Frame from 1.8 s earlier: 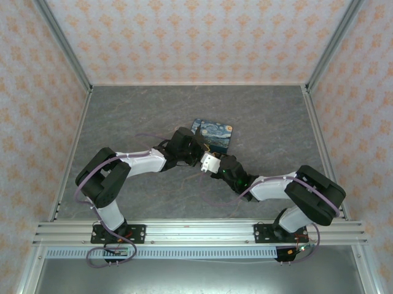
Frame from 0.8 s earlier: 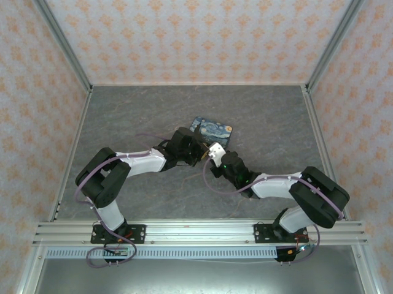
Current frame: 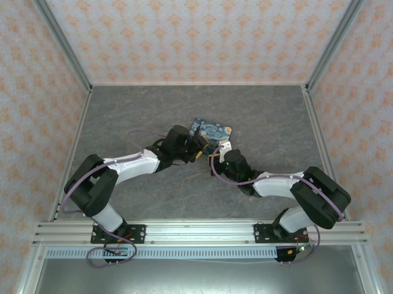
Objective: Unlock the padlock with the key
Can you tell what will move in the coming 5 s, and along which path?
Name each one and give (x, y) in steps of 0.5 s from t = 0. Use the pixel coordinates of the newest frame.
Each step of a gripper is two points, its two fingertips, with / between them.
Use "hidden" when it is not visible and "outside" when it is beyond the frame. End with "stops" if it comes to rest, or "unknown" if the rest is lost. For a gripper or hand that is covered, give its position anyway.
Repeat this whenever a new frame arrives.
robot's left gripper: (201, 151)/(207, 144) (185, 147)/(193, 139) (179, 148)/(188, 140) (170, 142)/(180, 134) (180, 134)/(190, 128) (181, 140)/(190, 134) (184, 146)/(193, 141) stops
robot's right gripper: (210, 156)/(210, 156) (211, 158)/(211, 158) (209, 159)/(209, 159) (209, 156)/(215, 161) (209, 150)/(216, 156) (216, 140)/(222, 146) (218, 139)/(223, 145) (215, 146)/(221, 150) (209, 147)/(215, 150) (206, 147)/(211, 149) (208, 150)/(211, 151)

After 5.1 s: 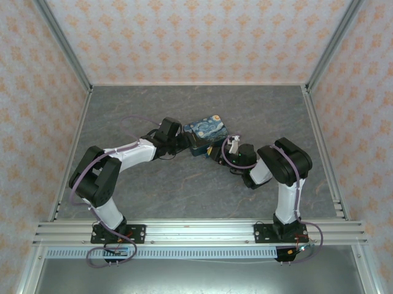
small blue padlock with key: (208, 153) (208, 154) (210, 152) (212, 150) (214, 150) (217, 161) (221, 171) (221, 181) (220, 186) stops
robot's left gripper: (182, 146)/(192, 141) (181, 146)/(191, 141) (181, 146)/(191, 141) (180, 147)/(190, 142) (179, 148)/(189, 143) (169, 139)/(181, 134) (146, 131)/(161, 126) (136, 132)/(153, 127) (134, 133)/(152, 128) (131, 132)/(149, 127) (116, 131)/(136, 126)
robot's right gripper: (208, 150)/(211, 151) (210, 151)/(211, 151) (211, 151)/(212, 151) (215, 147)/(215, 147) (218, 145)/(218, 145) (224, 148)/(224, 148) (224, 168)/(224, 168) (222, 181)/(222, 181) (219, 181)/(222, 182) (222, 170)/(229, 170) (235, 152)/(249, 151)

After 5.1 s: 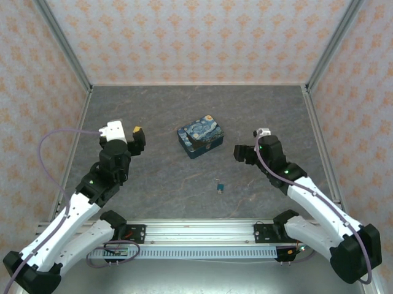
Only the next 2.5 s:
robot's left gripper: (114, 132)/(136, 128) (111, 139)/(134, 138) (114, 141)/(136, 139) (116, 143)/(137, 141) (118, 142)/(138, 140) (115, 138)/(137, 135)
robot's right gripper: (238, 147)/(256, 147) (263, 139)/(286, 143) (268, 139)/(289, 144) (266, 133)/(286, 138) stops

